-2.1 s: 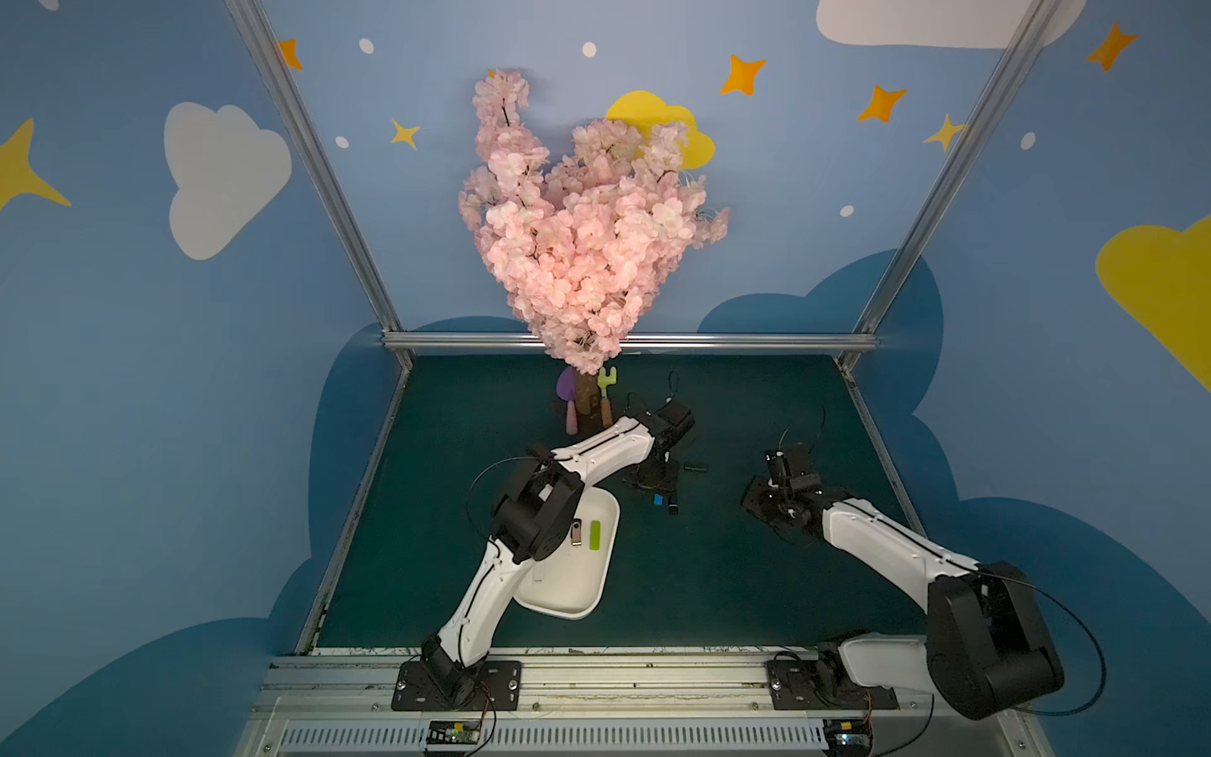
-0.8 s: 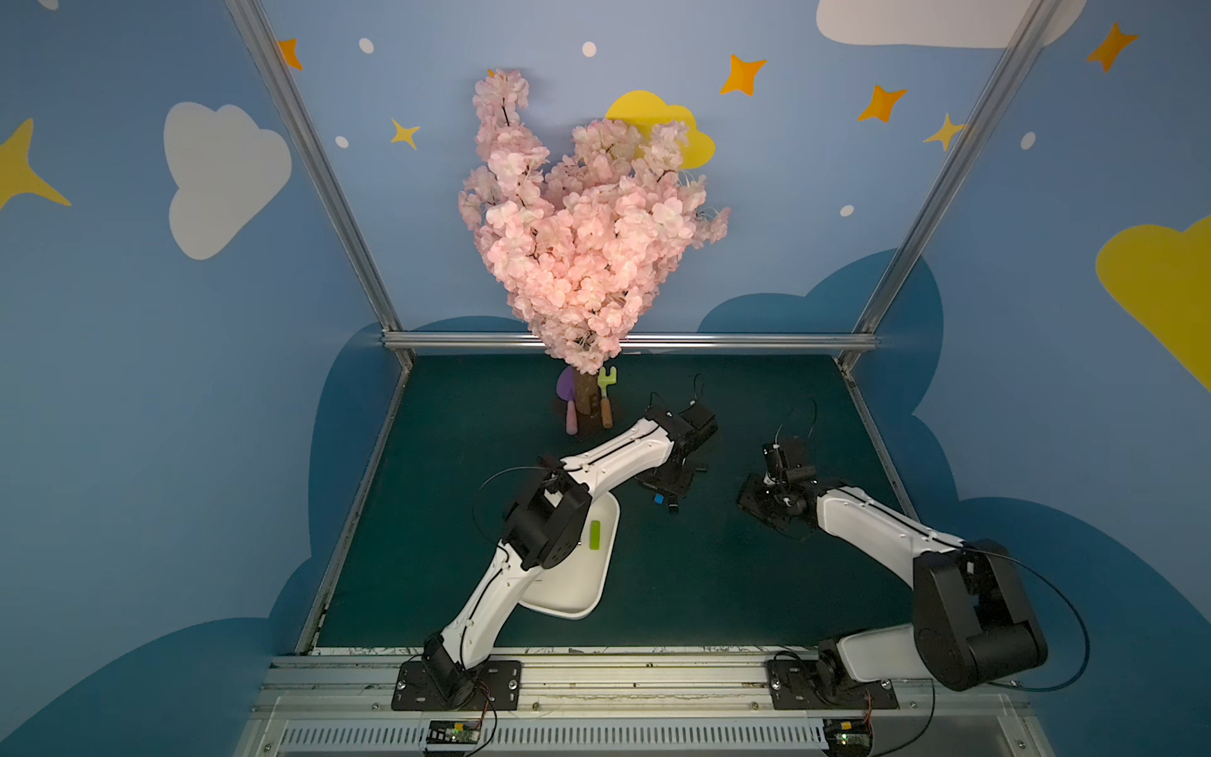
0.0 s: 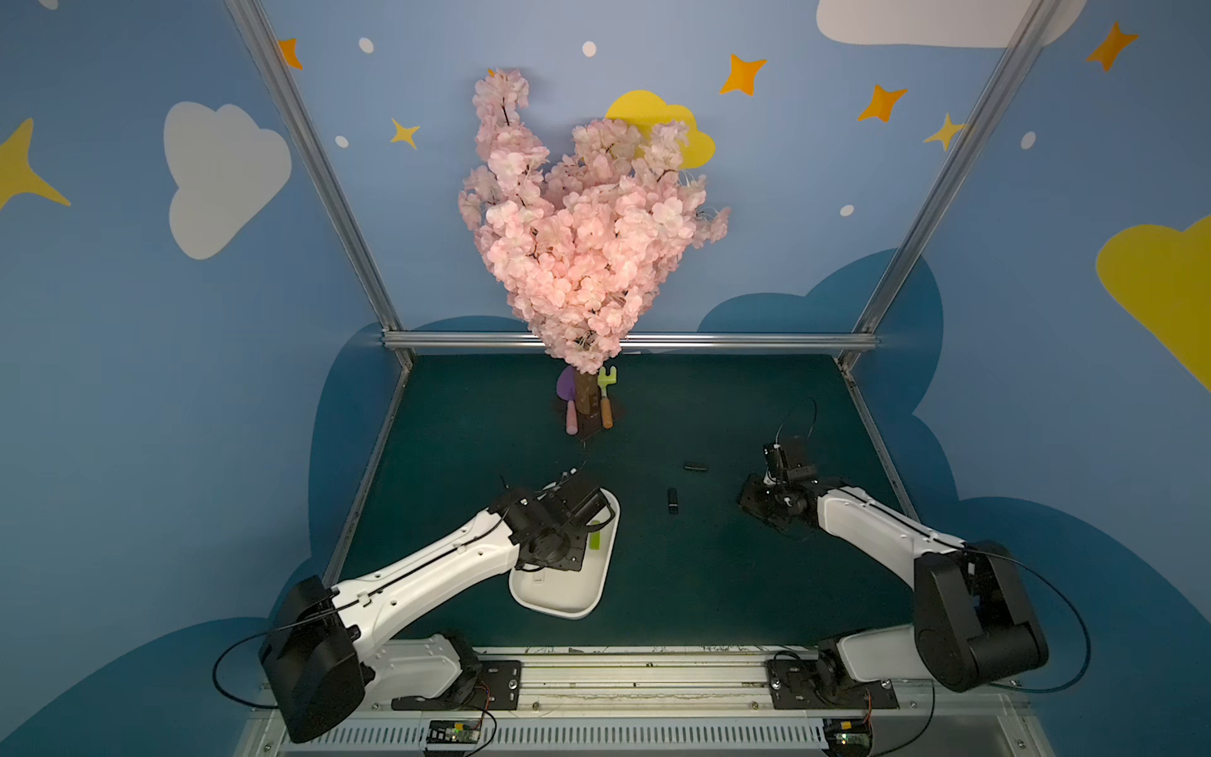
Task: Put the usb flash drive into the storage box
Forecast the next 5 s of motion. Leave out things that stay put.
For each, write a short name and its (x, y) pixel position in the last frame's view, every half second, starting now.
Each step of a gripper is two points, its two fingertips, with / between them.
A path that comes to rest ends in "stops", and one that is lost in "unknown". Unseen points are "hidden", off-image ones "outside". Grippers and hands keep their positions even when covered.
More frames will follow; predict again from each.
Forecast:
black swivel usb flash drive: (672, 500) (672, 500) (672, 500) (672, 500) (672, 500) (672, 500) (672, 500) (671, 498) (666, 493) (609, 536) (574, 565)
left gripper: (547, 558)/(560, 560) (545, 565)/(559, 567) (547, 565)/(562, 567) (543, 563)/(561, 565) (538, 553)/(557, 555) (531, 553)/(550, 555) (524, 558)/(543, 560) (523, 558)/(542, 561) (520, 558)/(539, 562) (514, 550)/(533, 554) (505, 553)/(524, 557)
right gripper: (740, 505)/(747, 490) (738, 504)/(746, 489) (735, 503)/(744, 488) (732, 503)/(741, 488) (708, 500)/(722, 491) (678, 497)/(697, 496) (666, 500)/(684, 500) (666, 498)/(679, 498) (660, 493)/(674, 493) (605, 536)/(619, 536) (568, 563)/(582, 565)

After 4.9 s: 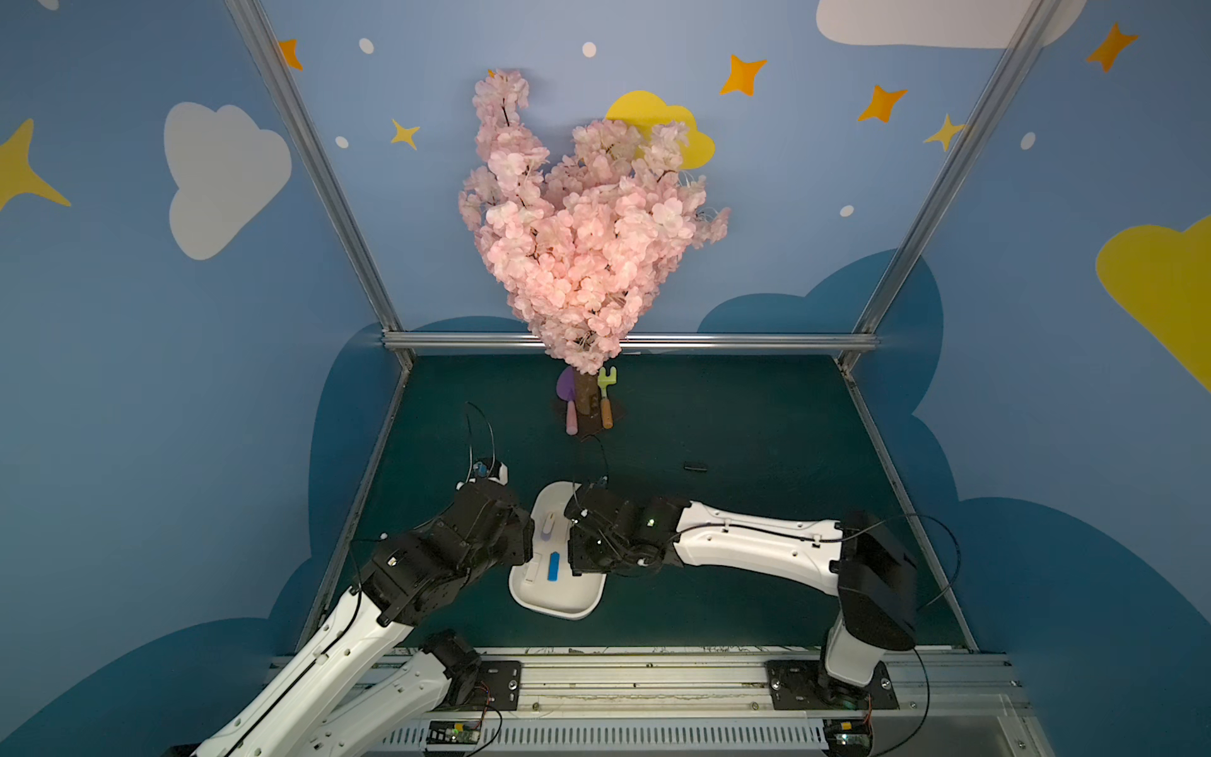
left gripper: (505, 553)/(524, 556) (503, 555)/(522, 558) (501, 556)/(520, 558) (501, 556)/(520, 558) (506, 555)/(525, 557) (547, 537)/(565, 537) (672, 481)/(687, 471) (685, 475)/(696, 463) (691, 474)/(700, 460) stops
right gripper: (571, 560)/(585, 562) (563, 570)/(576, 572) (562, 572)/(577, 575) (559, 566)/(576, 570) (590, 537)/(607, 538) (719, 484)/(730, 475) (776, 498)/(785, 484) stops

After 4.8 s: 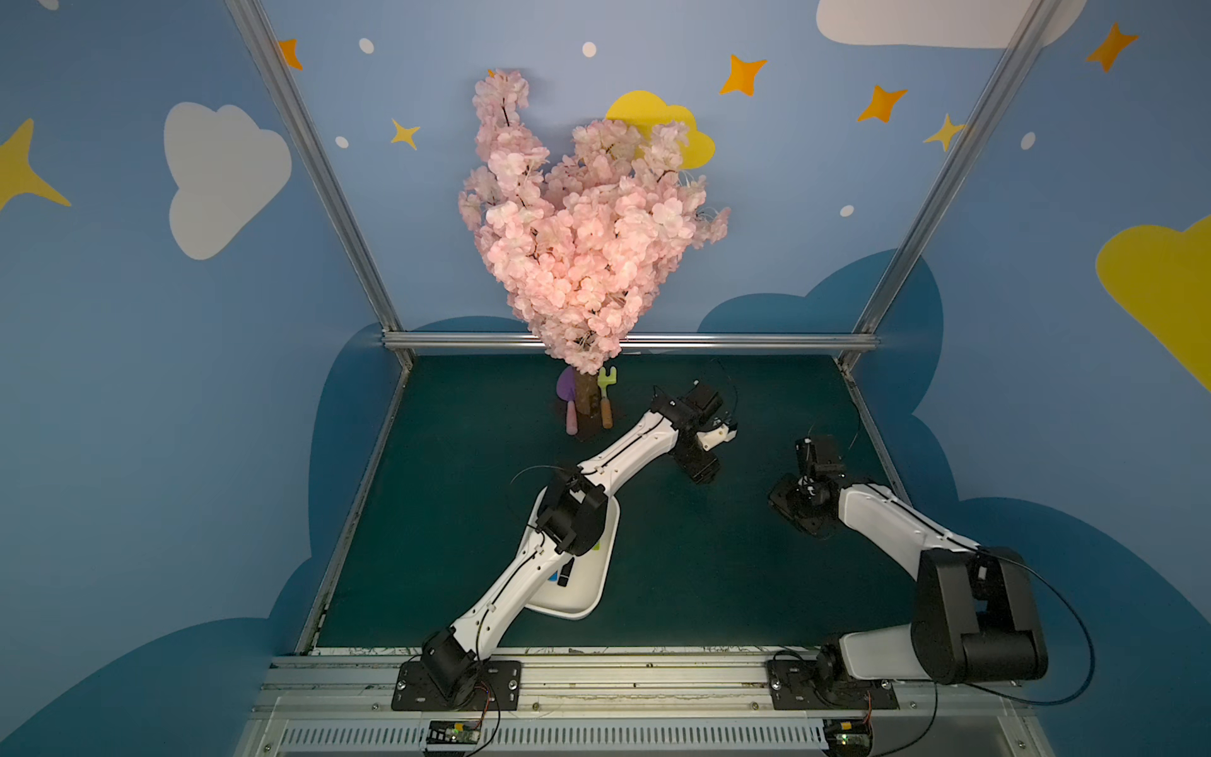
left gripper: (694, 475)/(700, 462) (696, 475)/(702, 464) (698, 475)/(703, 465) (711, 469)/(717, 460) (630, 520)/(638, 511) (568, 565)/(581, 561) (575, 573)/(588, 568) (575, 579)/(588, 573) (573, 581)/(592, 573) (556, 537)/(575, 534) (490, 509)/(501, 498)

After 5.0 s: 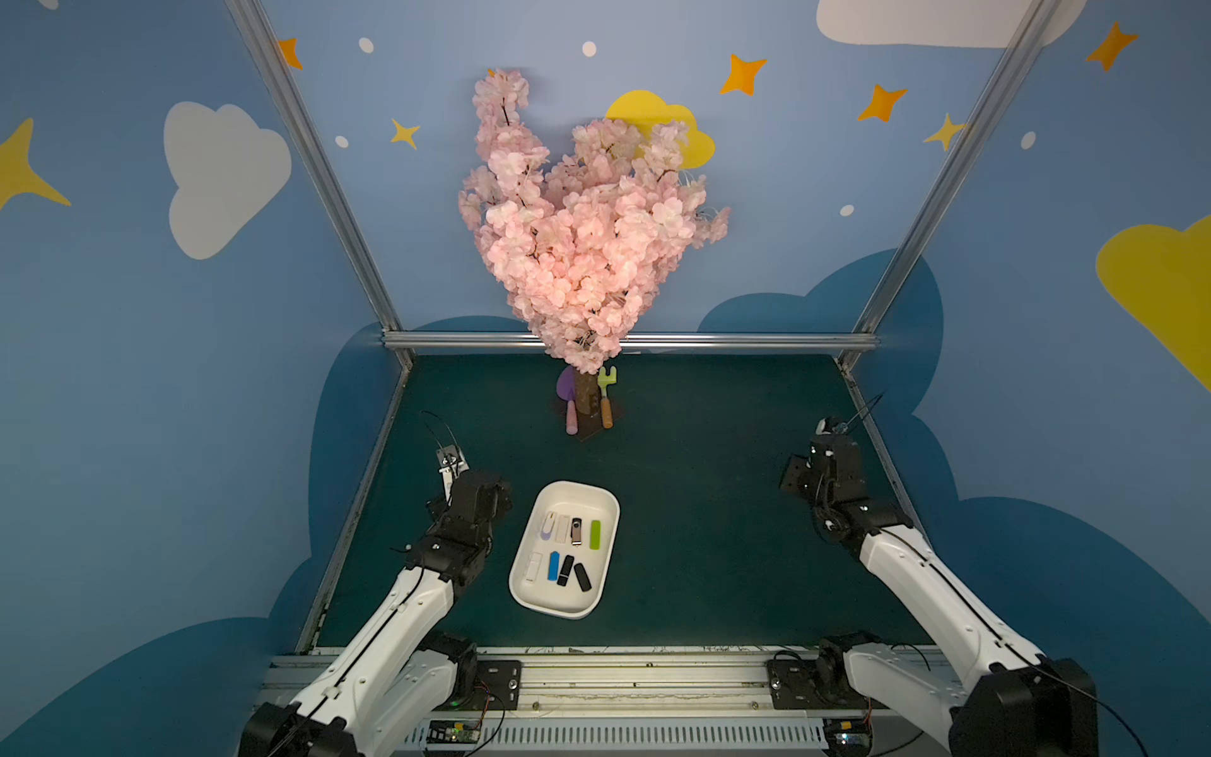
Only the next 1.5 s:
left gripper: (490, 509)/(501, 498) (490, 500)/(494, 484) (515, 490)/(517, 473) (517, 492)/(519, 474)

